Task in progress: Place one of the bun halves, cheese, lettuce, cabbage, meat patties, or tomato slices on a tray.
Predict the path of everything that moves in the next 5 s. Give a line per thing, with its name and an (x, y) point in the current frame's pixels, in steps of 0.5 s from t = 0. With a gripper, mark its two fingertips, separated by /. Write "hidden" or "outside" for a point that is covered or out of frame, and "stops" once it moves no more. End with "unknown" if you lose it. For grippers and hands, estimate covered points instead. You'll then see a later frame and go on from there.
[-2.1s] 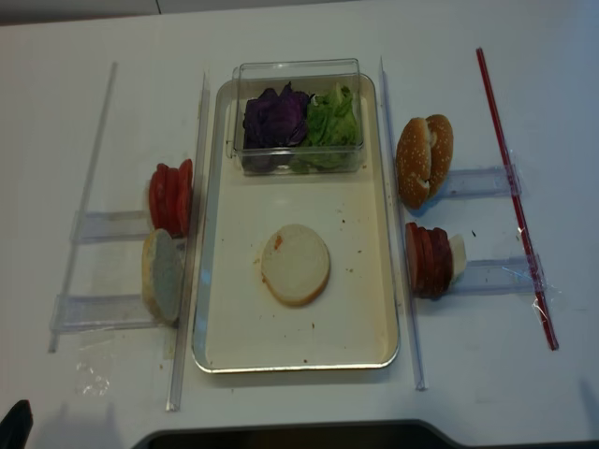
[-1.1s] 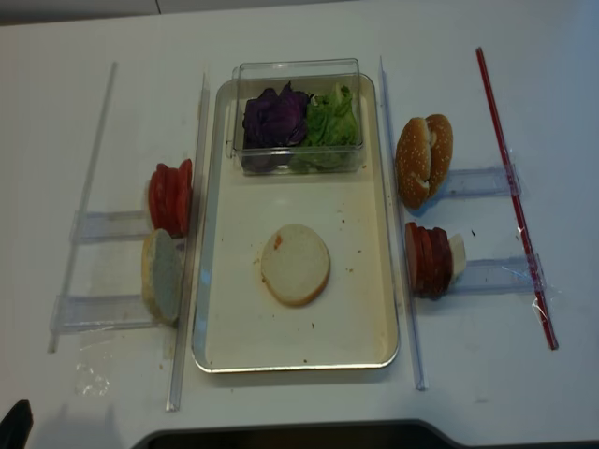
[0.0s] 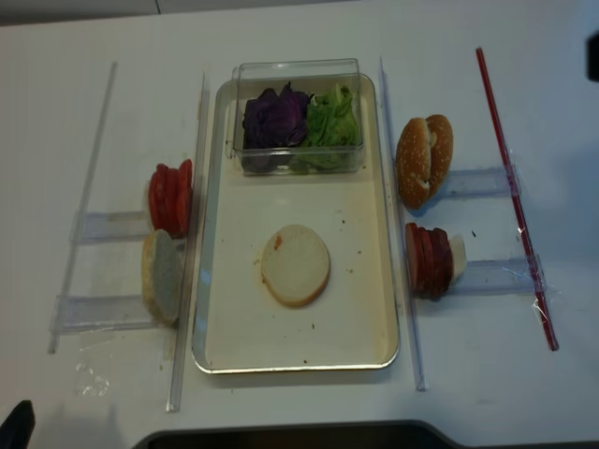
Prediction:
left gripper: (23, 400)/(30, 401) (41, 400)/(47, 401) stops
right gripper: outside outside outside outside (324, 77)/(360, 66) (316, 97)/(347, 89) (317, 106)/(345, 99) (318, 116)/(345, 108) (322, 120)/(348, 112) (321, 123)/(347, 115) (321, 125)/(347, 119)

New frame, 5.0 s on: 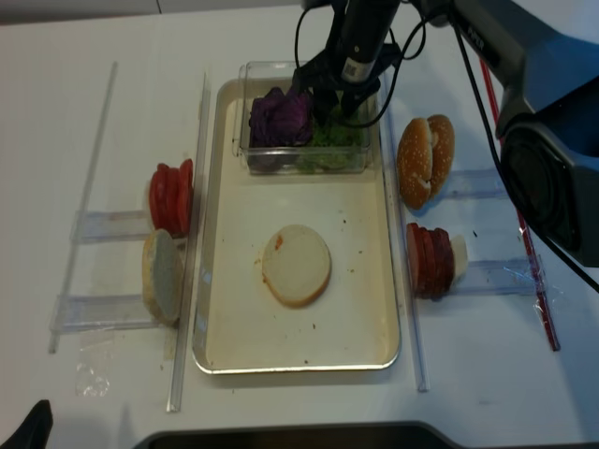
green lettuce leaf: (336, 125) (336, 126) (335, 118) (333, 108) (326, 77) (345, 115) (343, 158) (330, 189) (316, 213) (308, 232) (314, 240)
right gripper: (321, 125)/(347, 119) (330, 124)/(337, 122) (326, 105)/(332, 104) (321, 86)/(326, 85) (313, 47)/(319, 46) (330, 86)/(336, 85) (326, 130)/(332, 129) (312, 163)/(317, 163) (295, 189)/(301, 189) (284, 210)/(291, 210) (291, 219)/(298, 219)

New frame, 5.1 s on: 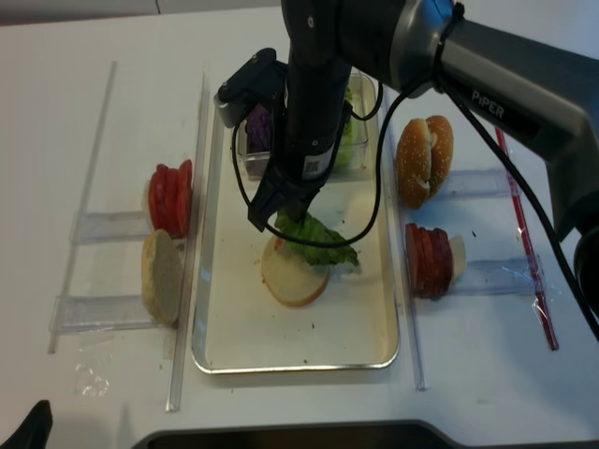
green lettuce leaf: (314, 241) (310, 245) (305, 248) (300, 252) (294, 255) stops
right gripper: (292, 221)/(299, 221) (287, 225)/(294, 225) (283, 229)/(289, 229) (275, 228)/(289, 225) (265, 225)/(292, 216) (312, 160)/(345, 141) (404, 64)/(445, 46) (490, 34)/(536, 26) (530, 108)/(579, 100) (549, 173)/(597, 166) outside

